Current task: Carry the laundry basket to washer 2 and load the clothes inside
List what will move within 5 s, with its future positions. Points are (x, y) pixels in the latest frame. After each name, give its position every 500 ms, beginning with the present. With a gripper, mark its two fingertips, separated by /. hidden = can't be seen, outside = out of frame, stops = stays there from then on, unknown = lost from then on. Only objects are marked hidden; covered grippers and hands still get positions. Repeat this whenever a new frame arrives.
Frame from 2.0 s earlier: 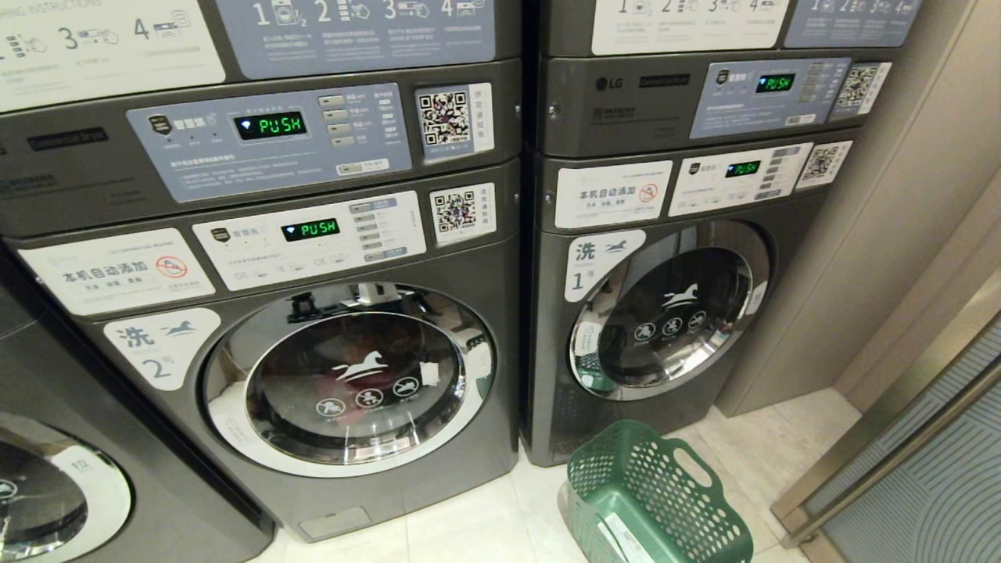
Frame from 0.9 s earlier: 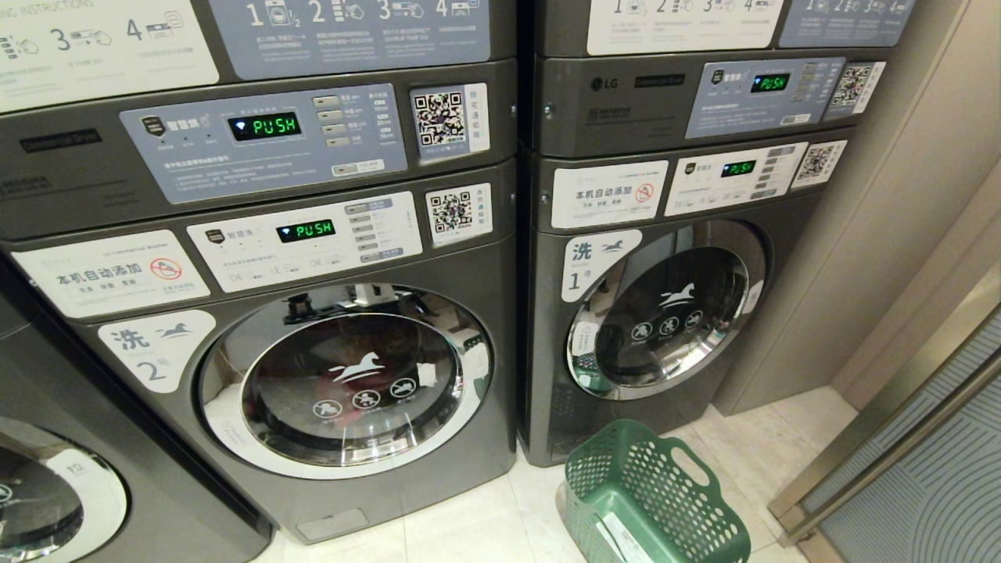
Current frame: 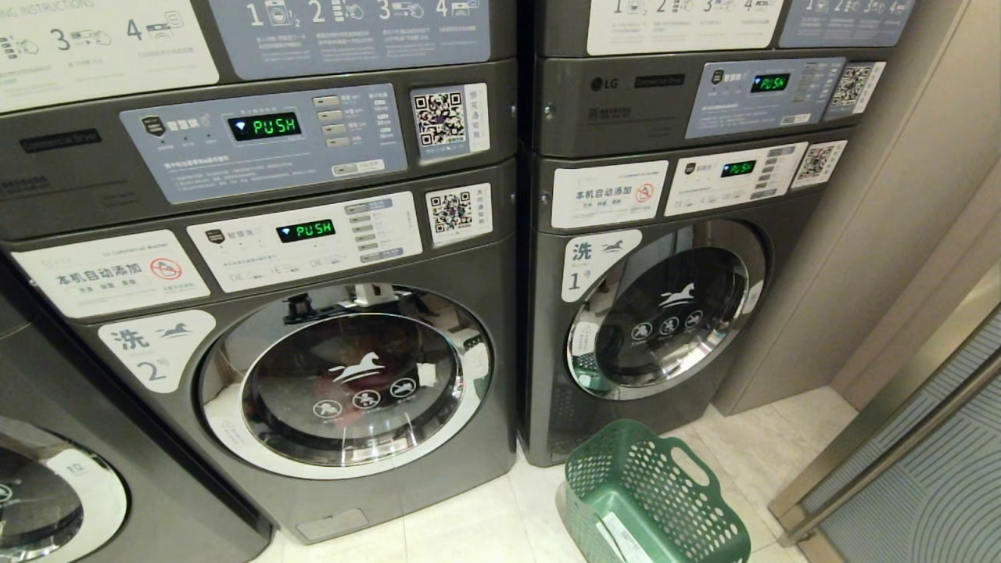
robot's left gripper: outside outside outside (241, 329)/(242, 330) (409, 249)/(411, 249) (405, 255)/(408, 255) (383, 241)/(385, 241) (377, 229)/(379, 229) (368, 232)/(370, 232) (358, 232)/(360, 232) (352, 225)/(354, 225)

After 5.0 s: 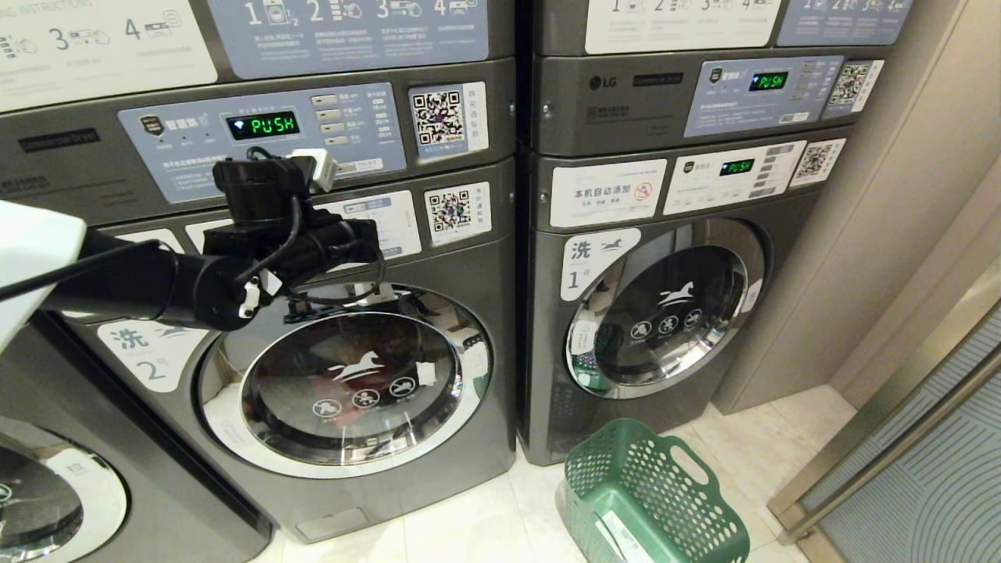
robot's left gripper: (352, 225)/(354, 225) (357, 254)/(360, 255) (368, 260)/(371, 260) (381, 258)/(383, 259) (379, 266)/(381, 266) (372, 259)/(374, 259) (375, 257)/(377, 257) (369, 257)/(371, 257) (362, 255)/(364, 256) stops

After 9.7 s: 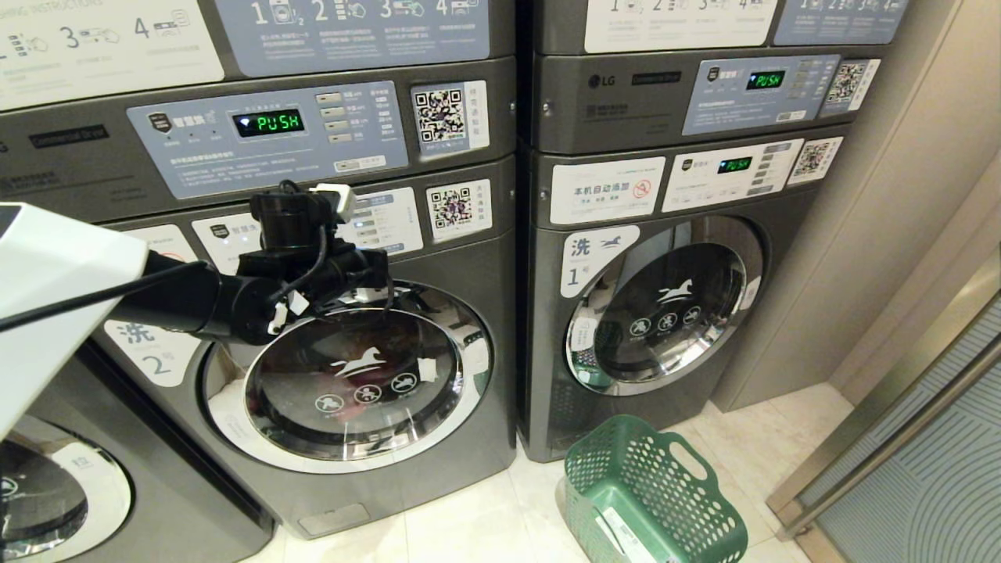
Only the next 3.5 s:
robot's left gripper: (358, 254)/(360, 254) (355, 255)/(357, 255) (363, 264)/(365, 264) (352, 272)/(354, 272) (237, 364)/(240, 364) outside outside outside

